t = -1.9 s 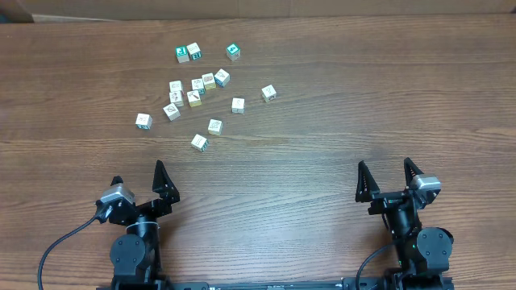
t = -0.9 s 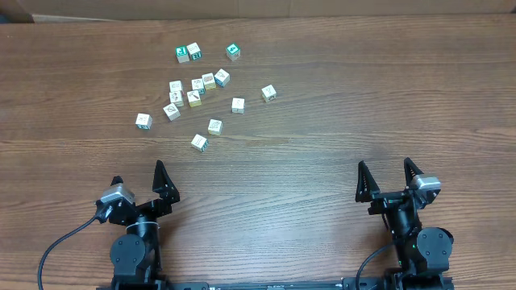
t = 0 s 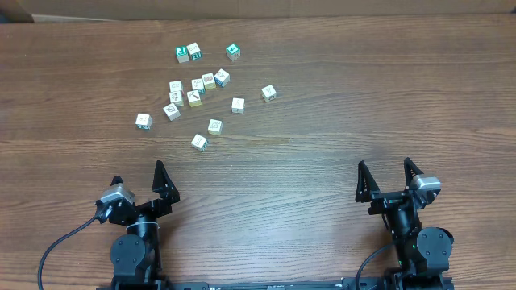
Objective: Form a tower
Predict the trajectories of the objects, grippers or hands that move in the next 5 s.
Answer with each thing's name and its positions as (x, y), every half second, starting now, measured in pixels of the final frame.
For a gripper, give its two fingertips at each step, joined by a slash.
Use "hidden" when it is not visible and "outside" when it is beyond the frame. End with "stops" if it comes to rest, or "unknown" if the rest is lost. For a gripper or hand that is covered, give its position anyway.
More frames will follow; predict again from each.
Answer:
robot's left gripper: (121, 177)/(158, 163) (121, 177)/(158, 163) (121, 177)/(158, 163) (121, 177)/(158, 163) (125, 160)/(168, 159) (78, 158)/(141, 165) (104, 100)/(161, 98) (166, 110)/(173, 110) (187, 137)/(203, 137) (185, 143)/(207, 144) (190, 146)/(205, 147)

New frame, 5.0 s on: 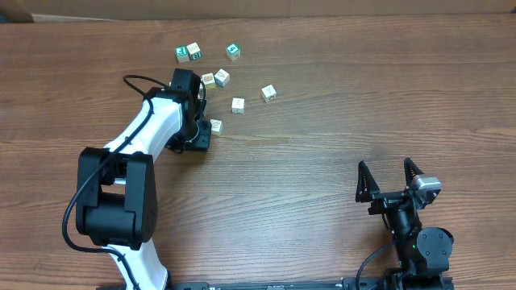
robot's left gripper: (190, 146)/(205, 147) (193, 143)/(206, 144) (197, 147)/(204, 147) (221, 154)/(228, 154) (239, 167)/(247, 167) (233, 171)/(247, 169) (236, 169)/(246, 168) (224, 147)/(246, 143) (187, 60)/(208, 53) (192, 83)/(210, 80) (178, 91)/(196, 87)

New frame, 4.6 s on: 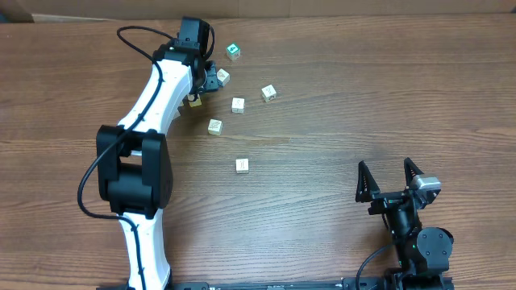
white block with teal side: hidden hidden hidden hidden hidden hidden hidden hidden (242, 140) (250, 151) (250, 151)
robot's left gripper: (191, 87)/(209, 83) (178, 92)/(196, 88) (181, 83)/(198, 79) (185, 83)/(196, 81) (187, 83)/(194, 81) (182, 78)/(190, 77) (181, 73)/(189, 71) (210, 107)/(217, 105) (240, 135)/(247, 135) (248, 143)/(255, 143) (245, 145)/(252, 144)

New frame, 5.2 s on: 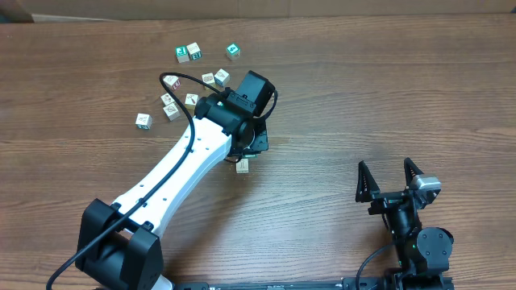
robot's left gripper: (245, 145)/(252, 144) (245, 146)/(252, 145) (252, 153)/(259, 152) (242, 159)/(249, 158) (239, 158)/(246, 157) stops

